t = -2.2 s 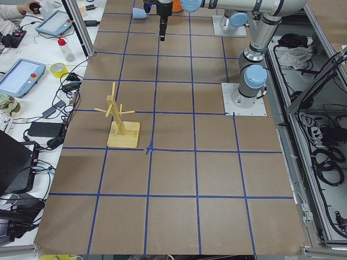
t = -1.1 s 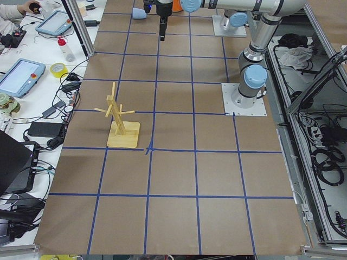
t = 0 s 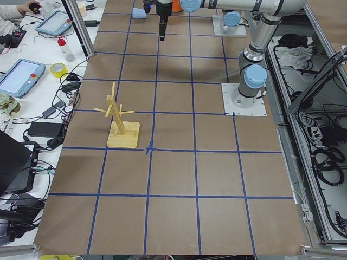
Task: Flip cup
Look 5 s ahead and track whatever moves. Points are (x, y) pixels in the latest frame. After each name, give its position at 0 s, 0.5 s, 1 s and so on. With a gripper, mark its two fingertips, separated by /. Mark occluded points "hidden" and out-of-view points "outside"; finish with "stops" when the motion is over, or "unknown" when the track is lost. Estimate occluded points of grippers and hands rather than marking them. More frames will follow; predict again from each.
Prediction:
light blue cup: (139, 14) (139, 14) (139, 14) (139, 14) (137, 16) (139, 29) (140, 45) (144, 52) (148, 56) (151, 58) (151, 58)
robot's right gripper: outside (139, 7)/(140, 1) (138, 16)/(139, 10) (139, 19)/(139, 14) (138, 21)/(136, 15) (142, 35)/(136, 30) (146, 49)/(138, 44) (152, 59)/(142, 56) (155, 61)/(145, 58) (156, 60)/(146, 58) (158, 55)/(146, 52)

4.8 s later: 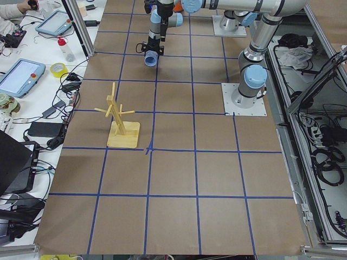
light blue cup: (151, 58) (151, 58) (150, 58) (149, 58) (149, 58) (149, 58) (149, 58) (149, 58) (148, 56) (145, 52) (143, 49)
robot's left gripper: (163, 42)/(164, 32) (163, 41)/(164, 31) (156, 40)/(157, 28) (152, 47)/(153, 33) (150, 55)/(150, 41) (150, 59)/(148, 45) (148, 62)/(146, 49) (148, 59)/(145, 48) (148, 57)/(146, 49) (147, 51)/(147, 50) (142, 45)/(142, 44)
robot's right gripper: (157, 58)/(146, 56) (161, 42)/(149, 39) (168, 18)/(156, 11) outside outside stops

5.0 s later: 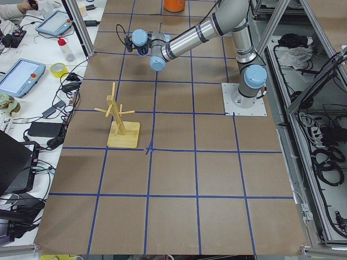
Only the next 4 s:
light blue cup: (143, 48) (136, 58) (128, 69) (121, 79) (124, 83) (126, 88) stops
robot's left gripper: (142, 45)/(142, 44) (135, 49)/(135, 47) (127, 60)/(127, 59) (122, 74)/(123, 74) (127, 83)/(127, 82) (128, 84)/(129, 83) (128, 86)/(129, 82) (126, 84)/(128, 77) (132, 67)/(135, 59)

